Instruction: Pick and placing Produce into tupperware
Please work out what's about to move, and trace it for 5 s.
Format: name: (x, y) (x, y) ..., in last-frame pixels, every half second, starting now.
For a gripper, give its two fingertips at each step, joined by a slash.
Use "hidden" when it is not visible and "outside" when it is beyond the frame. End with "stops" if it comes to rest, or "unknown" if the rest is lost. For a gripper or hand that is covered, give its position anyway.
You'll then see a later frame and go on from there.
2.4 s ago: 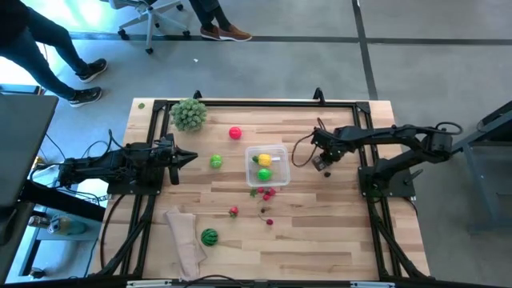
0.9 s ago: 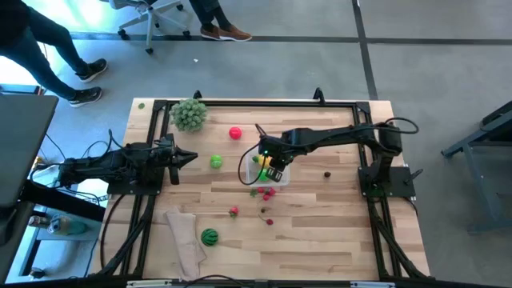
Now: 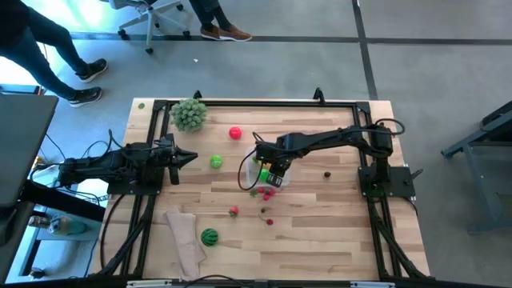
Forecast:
robot's right gripper: (275, 172)/(276, 169) (275, 175)/(276, 171) (274, 175)/(276, 170) (274, 175)/(276, 168) (272, 167)/(274, 160) (306, 161)/(310, 154) (329, 182)/(332, 175) (329, 180)/(333, 175) (326, 176)/(335, 174) (323, 175)/(332, 173) (322, 174)/(332, 173)

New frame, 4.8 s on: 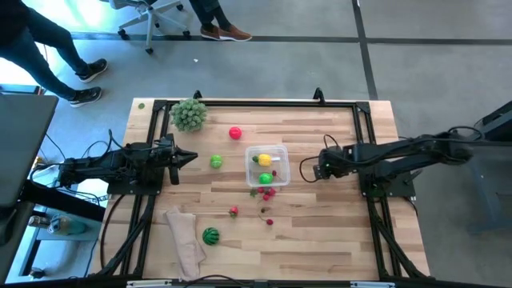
robot's right gripper: (321, 174)/(331, 173) (323, 174)/(331, 173) (325, 174)/(330, 173) (325, 174)/(330, 173) (305, 167)/(309, 164) (282, 151)/(285, 146) (272, 163)/(276, 158) (275, 164)/(278, 159) (275, 165)/(278, 160) (274, 166)/(278, 159) (271, 162)/(274, 155)

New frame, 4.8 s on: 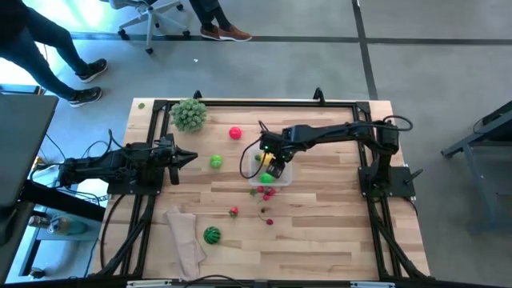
robot's right gripper: (275, 165)/(279, 158) (268, 158)/(271, 150) (289, 155)/(294, 145) (304, 196)/(308, 187) (284, 217)/(284, 207) (277, 227)/(277, 217) (274, 225)/(274, 216) (272, 225)/(272, 216) (269, 227)/(269, 218) stops

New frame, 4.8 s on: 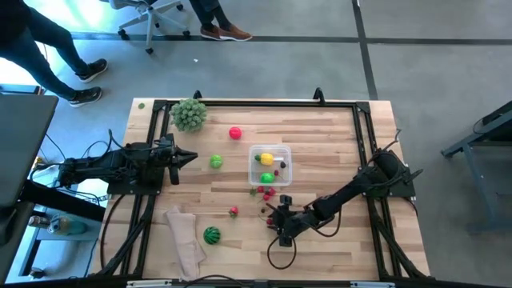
red cherry: (270, 222) (270, 222) (269, 221) (270, 206) (274, 175) (276, 156) hidden hidden hidden hidden hidden
robot's right gripper: (268, 226)/(268, 217) (268, 224)/(268, 218) (268, 224)/(268, 219) (264, 219)/(264, 213) (272, 171)/(273, 166) (274, 160)/(275, 156) (275, 170)/(276, 166) (273, 171)/(273, 166) stops

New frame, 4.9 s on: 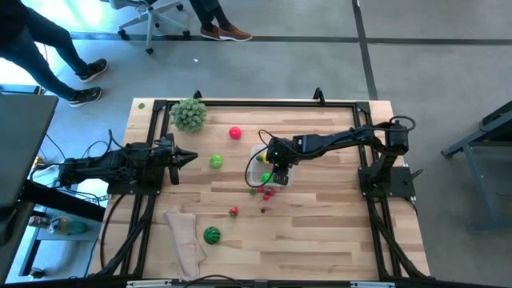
clear plastic container: (271, 166) (272, 165) (272, 163) (273, 161) (274, 158) (274, 158) (274, 158) (274, 158) (273, 158) (270, 156) (269, 155)
robot's right gripper: (272, 170)/(274, 164) (275, 169)/(276, 163) (278, 157)/(280, 151) (277, 150)/(279, 144) (277, 148)/(279, 142) (279, 154)/(281, 147) (299, 194)/(300, 186) (287, 202)/(288, 194) (274, 199)/(275, 192) (272, 196)/(274, 189) (272, 206)/(273, 199)

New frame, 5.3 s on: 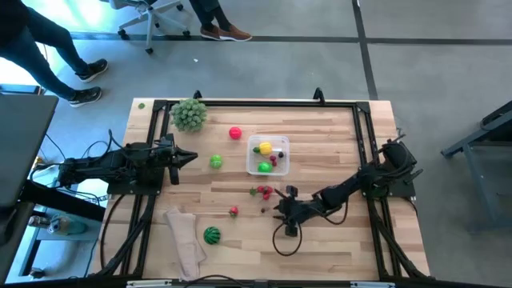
small dark berry: (263, 210) (263, 210) (263, 210) (263, 210) (263, 210) (263, 210) (263, 210) (261, 207) (265, 175) hidden hidden
robot's right gripper: (273, 216)/(273, 209) (267, 217)/(268, 210) (263, 216)/(263, 208) (261, 214)/(262, 207) (260, 213)/(261, 205) (261, 212)/(261, 208) (261, 212)/(261, 209) (258, 211)/(258, 208) (262, 179)/(262, 175) (265, 151)/(266, 149) (259, 157)/(260, 155)

